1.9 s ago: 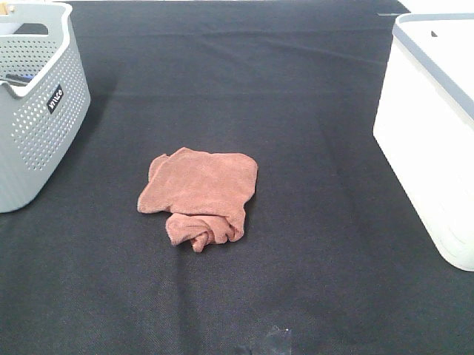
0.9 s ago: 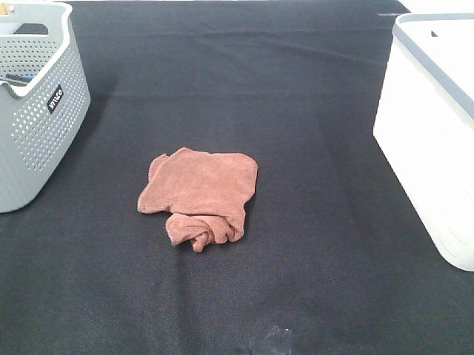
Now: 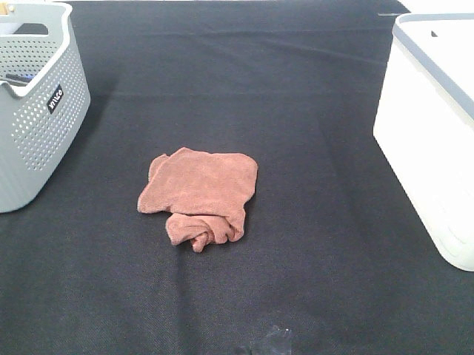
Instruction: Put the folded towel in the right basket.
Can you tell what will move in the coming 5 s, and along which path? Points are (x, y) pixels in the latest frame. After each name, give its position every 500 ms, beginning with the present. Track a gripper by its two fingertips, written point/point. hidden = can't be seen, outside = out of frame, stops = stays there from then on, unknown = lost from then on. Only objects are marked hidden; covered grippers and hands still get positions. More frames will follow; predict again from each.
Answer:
black robot gripper: outside outside outside outside outside outside outside outside outside (224, 185)/(276, 205) (203, 187)/(244, 206)

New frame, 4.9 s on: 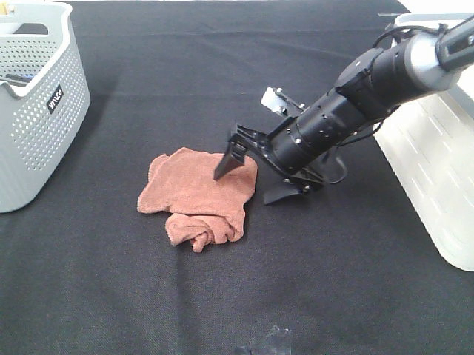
folded salmon-pink towel: (199, 194) (170, 205) (143, 176) (285, 65) hidden (470, 13) hidden hidden hidden hidden hidden
black robot gripper: (216, 179)/(265, 203) (170, 210)/(187, 216) (142, 167)/(151, 171) outside outside outside outside outside outside outside outside

